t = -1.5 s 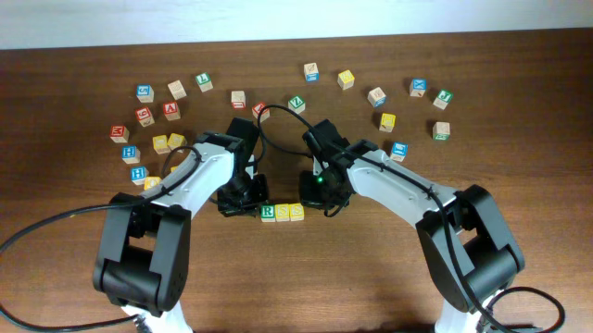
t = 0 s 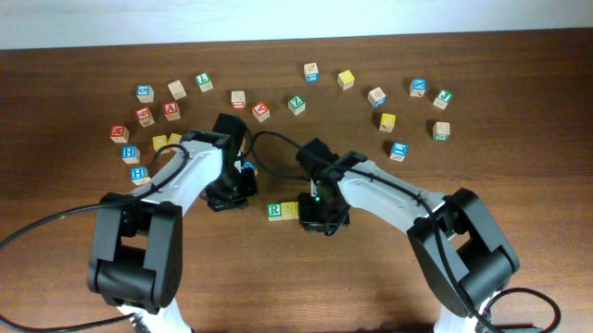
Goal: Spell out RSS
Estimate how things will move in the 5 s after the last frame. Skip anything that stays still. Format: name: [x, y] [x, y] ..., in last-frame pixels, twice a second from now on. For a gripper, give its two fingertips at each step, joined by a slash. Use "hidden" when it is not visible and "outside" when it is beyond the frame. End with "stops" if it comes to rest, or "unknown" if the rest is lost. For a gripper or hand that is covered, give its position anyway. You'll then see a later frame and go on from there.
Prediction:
robot's left gripper: [244, 206]/[244, 206] [231, 203]/[231, 203] [248, 211]/[248, 211] [248, 211]/[248, 211] [248, 211]/[248, 211] [262, 211]/[262, 211] [253, 212]/[253, 212] [179, 196]/[218, 175] stops
robot's right gripper: [307, 228]/[313, 228] [305, 225]/[305, 225] [302, 185]/[302, 185] [303, 197]/[303, 197] [313, 196]/[313, 196] [310, 211]/[310, 211] [322, 211]/[323, 211] [415, 234]/[469, 239] [434, 232]/[490, 237] [407, 202]/[456, 192] [402, 203]/[450, 192]

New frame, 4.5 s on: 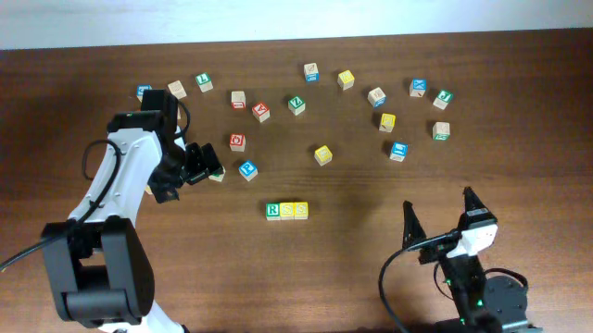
robot's left gripper: [179, 195]/[218, 174] [179, 195]/[218, 174] [179, 195]/[218, 174] [179, 195]/[218, 174] [170, 199]/[218, 200] [162, 204]/[213, 209] [149, 212]/[199, 209] stops

